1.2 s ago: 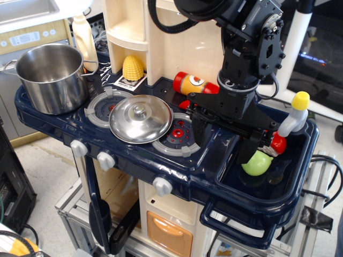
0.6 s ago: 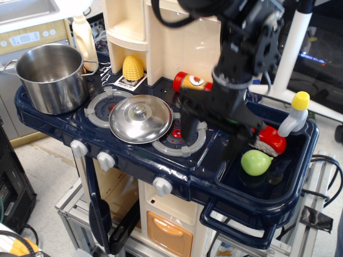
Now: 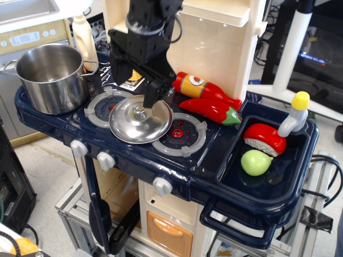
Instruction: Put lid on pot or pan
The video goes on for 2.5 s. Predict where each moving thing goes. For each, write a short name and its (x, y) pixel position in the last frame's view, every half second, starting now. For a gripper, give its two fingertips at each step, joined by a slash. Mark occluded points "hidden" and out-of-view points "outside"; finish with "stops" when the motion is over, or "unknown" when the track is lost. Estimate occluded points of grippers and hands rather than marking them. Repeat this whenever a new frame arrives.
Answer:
silver pot lid: (141, 119) (140, 119) (140, 118) (115, 101) (74, 71) (41, 47)
black robot gripper: (119, 84)/(147, 107) (125, 97)/(145, 112) (131, 110)/(143, 117) (109, 97)/(117, 101) (68, 66)/(75, 70) (35, 41)/(41, 46)

